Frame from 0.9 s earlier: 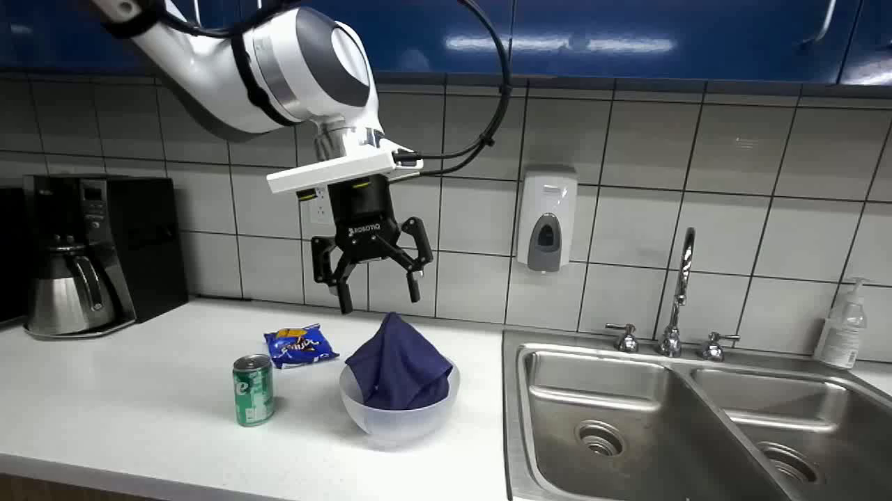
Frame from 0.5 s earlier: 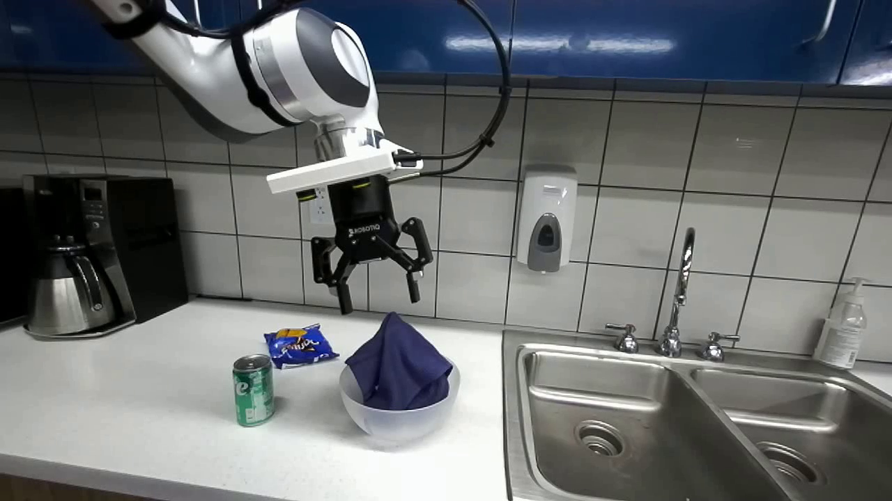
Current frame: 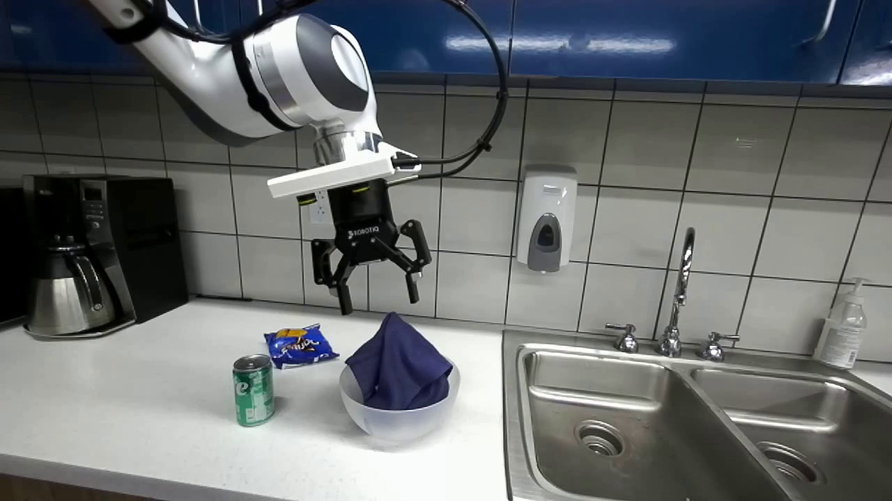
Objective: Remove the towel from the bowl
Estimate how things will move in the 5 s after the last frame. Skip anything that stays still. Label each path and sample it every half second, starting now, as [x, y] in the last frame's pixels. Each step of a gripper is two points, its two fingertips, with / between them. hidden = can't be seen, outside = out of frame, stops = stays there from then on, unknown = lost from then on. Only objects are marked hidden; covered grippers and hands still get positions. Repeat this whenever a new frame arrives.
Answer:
navy blue towel: [399, 367] [399, 367] [399, 367] [399, 367] [399, 368] [399, 369] [401, 372] [404, 376] [404, 373] [392, 360] [372, 334]
gripper: [414, 303]/[351, 314] [417, 320]/[361, 330] [422, 326]/[373, 333] [426, 330]/[380, 334] [421, 337]/[378, 340] [424, 344]/[381, 346] [424, 353]/[386, 355] [410, 362]/[397, 363] [409, 358]/[406, 358] [392, 336]/[388, 337] [369, 302]/[366, 303]

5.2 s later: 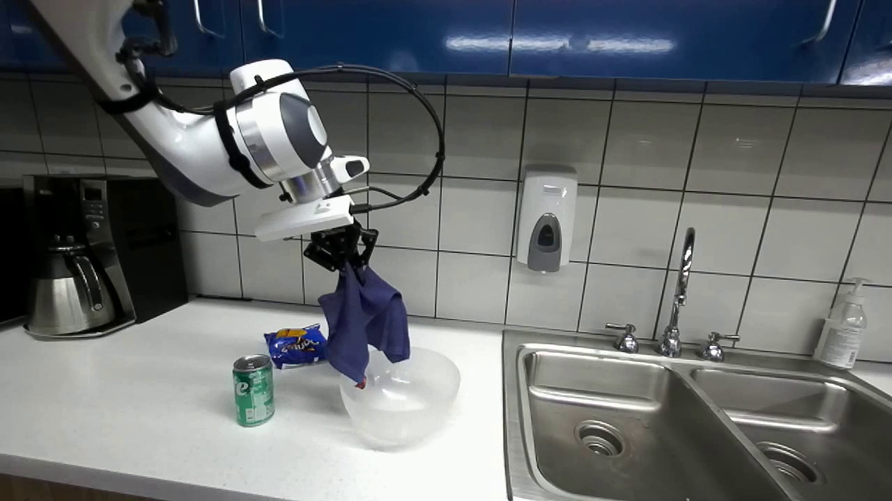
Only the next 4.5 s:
navy blue towel: [364, 320] [341, 308] [298, 310] [252, 301] [217, 315] [189, 346] [176, 384] [176, 405] stops
gripper: [362, 284]/[359, 285] [339, 273]/[336, 274] [299, 274]/[296, 275] [251, 268]/[247, 269] [211, 274]/[208, 275] [191, 309]/[187, 310] [182, 348]/[178, 349] [199, 368]/[179, 371] [212, 348]/[159, 357] [191, 321]/[124, 335]

